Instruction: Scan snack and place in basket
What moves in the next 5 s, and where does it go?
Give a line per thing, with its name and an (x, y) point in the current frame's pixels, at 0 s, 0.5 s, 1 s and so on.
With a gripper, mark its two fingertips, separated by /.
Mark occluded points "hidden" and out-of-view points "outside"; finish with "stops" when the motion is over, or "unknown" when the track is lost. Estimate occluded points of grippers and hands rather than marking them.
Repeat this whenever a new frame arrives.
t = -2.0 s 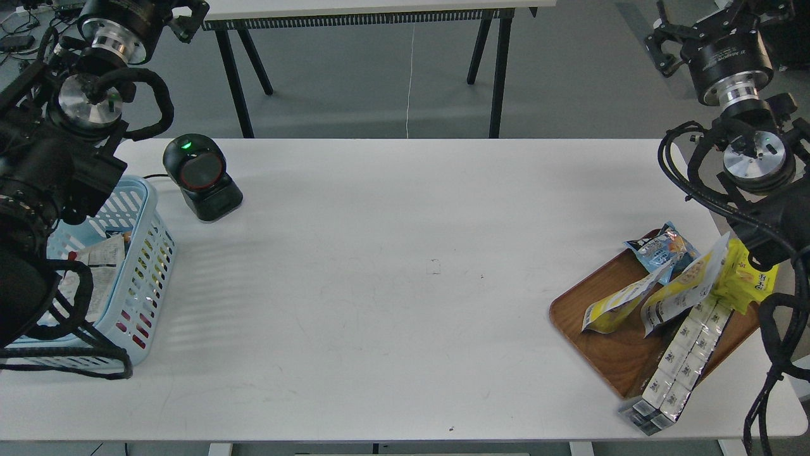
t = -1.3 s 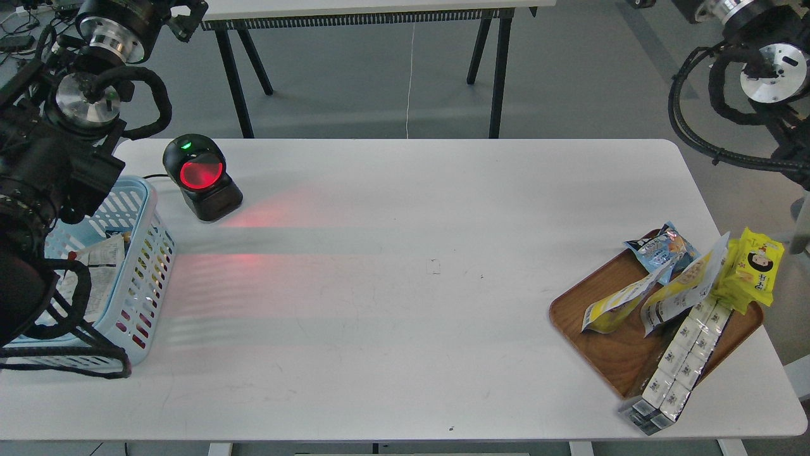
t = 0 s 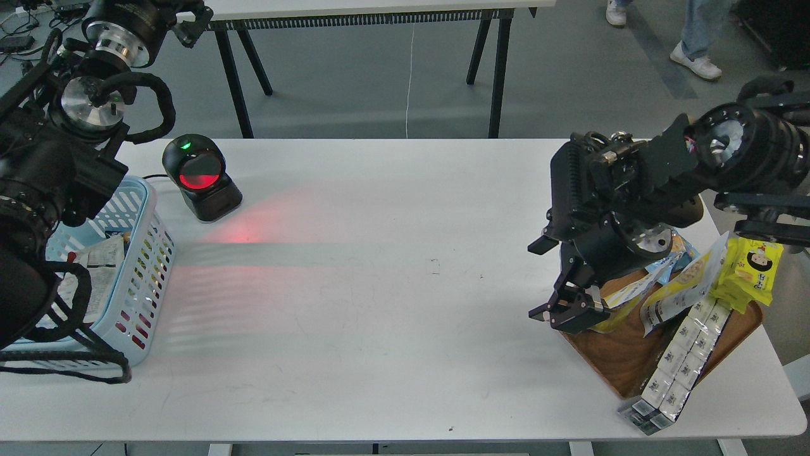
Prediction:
yellow and white snack pouch: (621, 303) (621, 303) (621, 303) (614, 298) (590, 273) (524, 243) (418, 244) (368, 252) (369, 261) (372, 267) (372, 267)
robot's right gripper: (534, 308)/(535, 248) (614, 321)/(608, 266) (628, 289)/(628, 249) (623, 275)/(623, 268) (606, 252)/(606, 252) (541, 221)/(541, 221) (437, 221)/(437, 221) (380, 229)/(380, 229) (369, 241)/(369, 240) (366, 244)/(366, 230) (380, 172)/(396, 114)

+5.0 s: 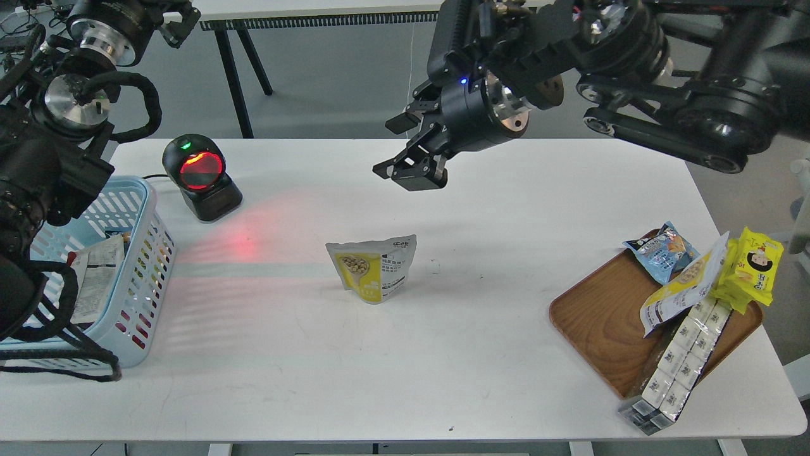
yellow and white snack pouch: (372, 267) (372, 267) (372, 267) (372, 267) (372, 267) (372, 267) (375, 266) (375, 264) (345, 236) (302, 211) (286, 206)
robot's left gripper: outside outside outside (406, 84)/(362, 73) (403, 217)/(373, 173) (381, 256)/(365, 223) (376, 247)/(371, 237) (373, 244)/(373, 244) (341, 217)/(341, 217) (295, 191)/(295, 191) (280, 187)/(280, 187)
robot's right gripper: (382, 169)/(399, 112) (476, 65)/(510, 60) outside outside/(665, 37) (734, 9)/(663, 52) (733, 11)/(661, 54) (734, 10)/(662, 52) (738, 8)/(665, 50) (750, 3)/(675, 45) (747, 3)/(672, 45) (743, 3)/(669, 45)

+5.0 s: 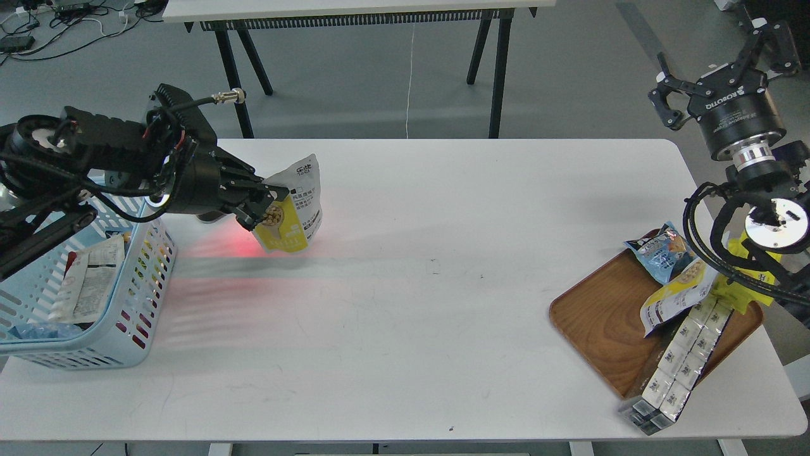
yellow and white snack pouch: (286, 206) (284, 206) (254, 187) (215, 160) (119, 155) (66, 181) (67, 200) (77, 236) (63, 244) stops
robot's left gripper: (281, 187)/(281, 187) (277, 186)/(277, 186) (277, 185)/(277, 185) (219, 139)/(219, 139) (81, 112)/(81, 112) (43, 161)/(43, 161) (39, 169)/(37, 168) (69, 169)/(20, 147) (85, 2)/(59, 29) outside outside
robot's right gripper: (743, 3)/(669, 45) (744, 4)/(670, 46) (743, 3)/(669, 45) (752, 1)/(676, 42) (744, 8)/(669, 48) (746, 7)/(671, 48) (755, 6)/(679, 47) (755, 6)/(679, 46) outside/(694, 40) outside/(731, 10) outside

